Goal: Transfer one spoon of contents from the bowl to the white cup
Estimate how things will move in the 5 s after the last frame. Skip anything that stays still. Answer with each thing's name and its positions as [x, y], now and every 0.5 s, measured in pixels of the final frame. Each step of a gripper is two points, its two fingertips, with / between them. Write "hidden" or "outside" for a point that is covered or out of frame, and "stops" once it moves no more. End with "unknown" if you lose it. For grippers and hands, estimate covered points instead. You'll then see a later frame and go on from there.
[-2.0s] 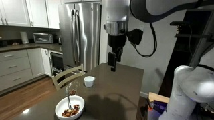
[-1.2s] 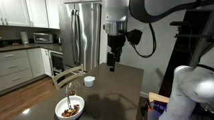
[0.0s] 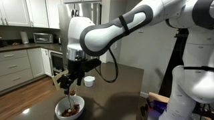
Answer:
gripper: [79, 85]/[68, 93] [66, 93]/[53, 101] [61, 95]/[47, 102] [60, 95]/[46, 101] [61, 98]/[47, 105] [62, 92]/[49, 99] [64, 89]/[52, 95] [66, 86]/[55, 92] [69, 88]/[57, 94] [71, 88]/[59, 95] [74, 88]/[62, 94]

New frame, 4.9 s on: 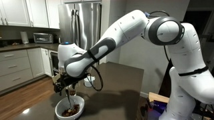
gripper: [73, 88]/[61, 94] [75, 89]/[63, 94] [73, 91]/[63, 96] [70, 94]/[66, 96] [70, 94]/[68, 95] [75, 91]/[67, 95] [75, 88]/[62, 93] [73, 89]/[60, 94] [71, 90]/[59, 94] [69, 92]/[63, 94] [70, 91]/[64, 93]

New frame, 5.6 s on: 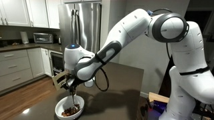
gripper: [75, 89]/[70, 91] [79, 88]/[74, 90] [83, 87]/[78, 89] [84, 84]/[77, 87] [81, 85]/[75, 87] [82, 89]/[74, 92] [83, 92]/[77, 95] [82, 93]/[77, 95] [84, 92]/[77, 95] [84, 91]/[77, 94] [84, 90]/[78, 93]

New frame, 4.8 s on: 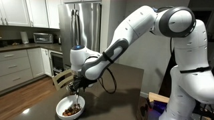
metal spoon: [77, 100] [78, 100] [80, 100] [82, 100] [84, 100] stops
gripper: [84, 91]/[77, 93] [86, 89]/[79, 92] [88, 91]/[81, 94] [92, 90]/[85, 93] [95, 90]/[88, 92] [97, 93]/[90, 96] [97, 91]/[90, 94] [96, 83]/[89, 86] [96, 86]/[88, 87] [98, 87]/[86, 87] [94, 91]/[82, 89]

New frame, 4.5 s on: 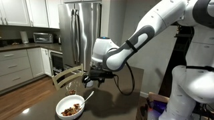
gripper: [98, 87]/[86, 87] [94, 91]/[82, 90] [98, 95]/[85, 92] [97, 93]/[85, 89] [97, 96]/[85, 92] [95, 97]/[84, 92] [95, 97]/[84, 91] [96, 97]/[85, 92] [95, 95]/[84, 90] [95, 96]/[84, 90] [91, 94]/[81, 89]

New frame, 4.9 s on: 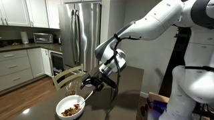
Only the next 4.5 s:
metal spoon: [85, 100] [84, 100] [81, 100] stops
gripper: [91, 94]/[81, 89] [90, 95]/[80, 90] [88, 96]/[81, 93] [88, 98]/[82, 95] [91, 100]/[81, 96] [92, 99]/[82, 96] [90, 95]/[81, 92] [89, 95]/[81, 92] [89, 96]/[81, 92] [87, 95]/[80, 91]

